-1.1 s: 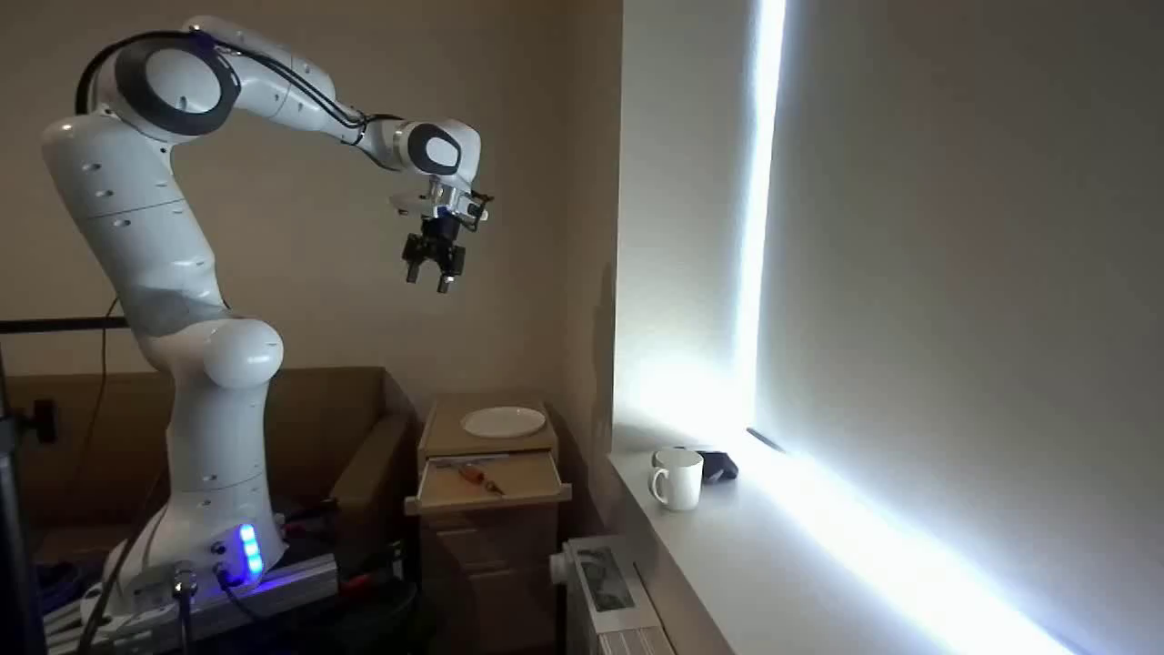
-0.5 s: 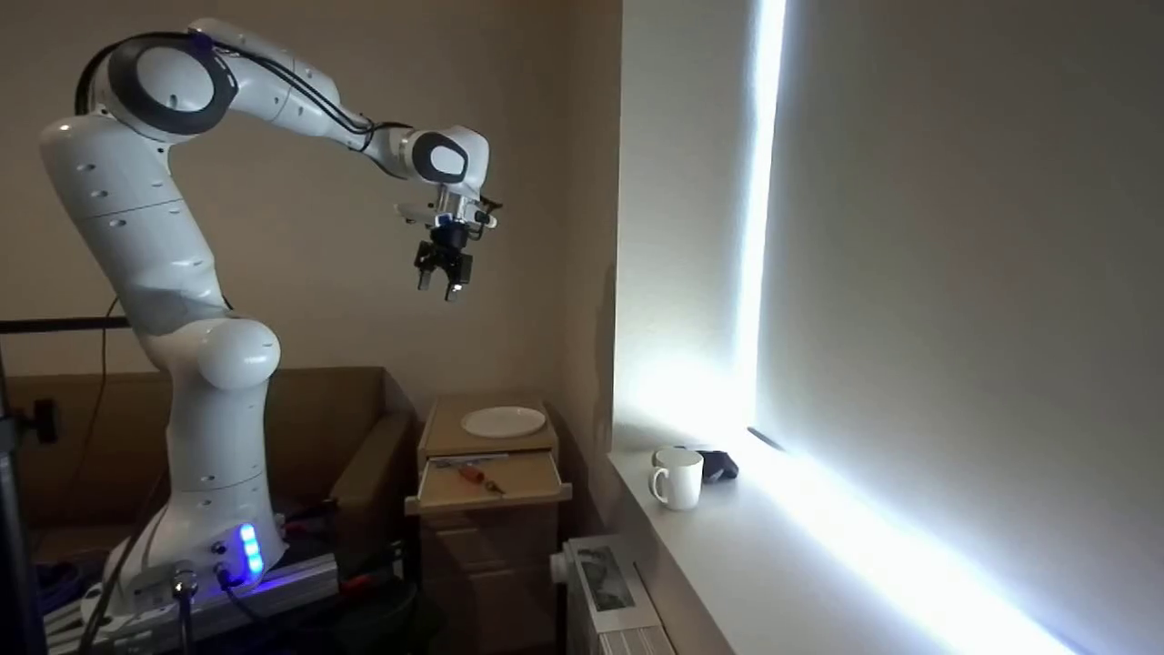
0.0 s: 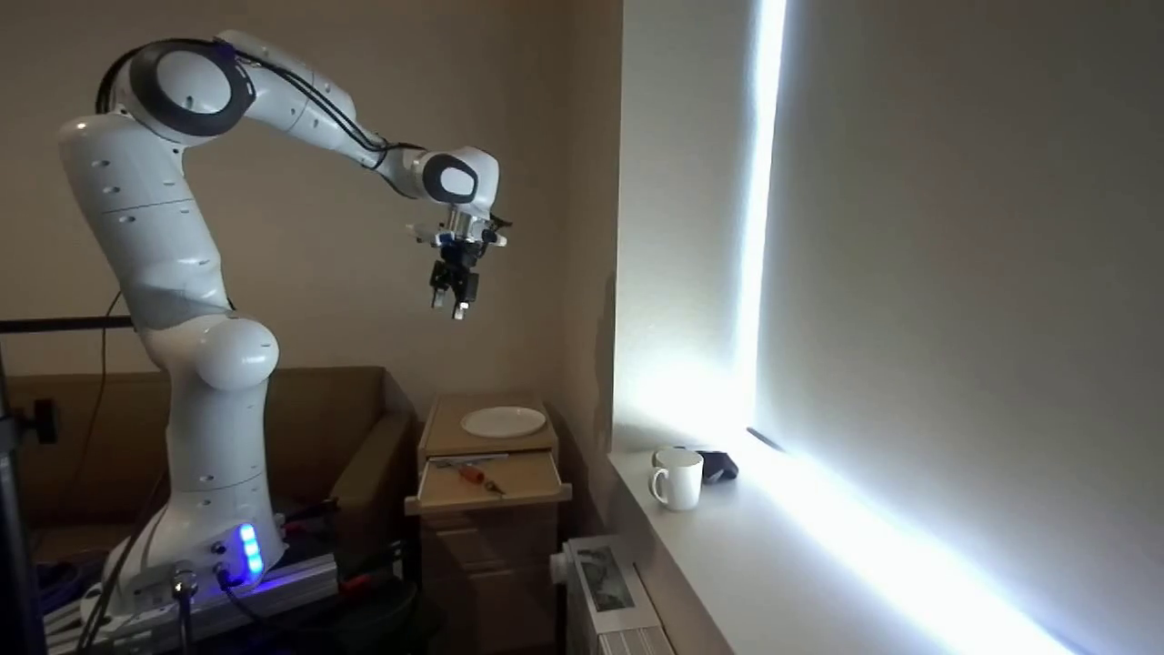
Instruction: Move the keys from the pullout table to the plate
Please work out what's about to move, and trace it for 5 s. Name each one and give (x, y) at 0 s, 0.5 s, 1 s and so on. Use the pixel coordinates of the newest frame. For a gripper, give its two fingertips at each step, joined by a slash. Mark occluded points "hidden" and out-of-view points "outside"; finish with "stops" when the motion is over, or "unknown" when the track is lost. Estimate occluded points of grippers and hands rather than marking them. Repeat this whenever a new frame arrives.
small dark keys: (493, 488) (493, 488) (493, 488) (493, 488) (493, 488) (493, 488) (493, 488) (493, 488) (494, 488) (497, 483) (494, 446)
gripper: (458, 320)/(438, 310) (462, 389)/(456, 380) (464, 400)/(467, 393) (472, 438)/(489, 429) (474, 446)/(495, 437) (482, 468)/(511, 458) (482, 475)/(511, 464) (471, 496)/(500, 486) (488, 492)/(504, 485) (496, 490)/(500, 488) (495, 454)/(497, 452)

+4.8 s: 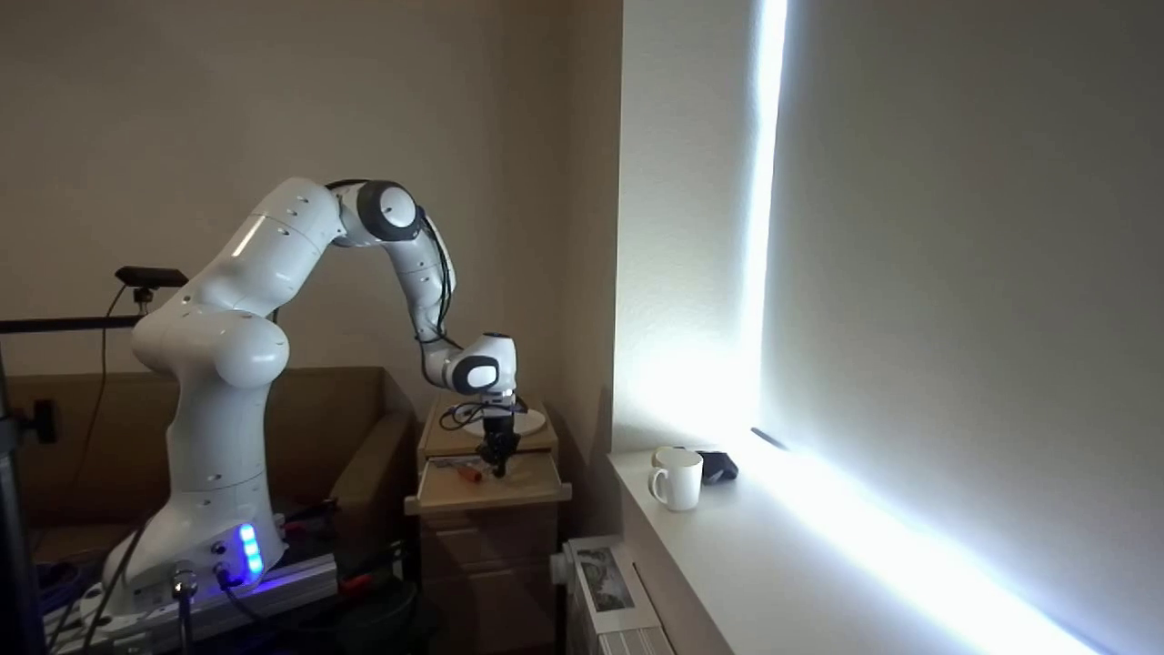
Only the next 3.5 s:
small dark keys: (498, 475) (486, 403) (481, 398) (477, 397) (474, 398) (481, 407) (488, 416) (493, 422)
gripper: (500, 477)/(502, 476) (489, 408)/(491, 407) (487, 403)/(488, 402) (482, 403)/(483, 402) (476, 390)/(477, 389) (485, 406)/(487, 405) (492, 405)/(493, 404) (489, 424)/(500, 415)

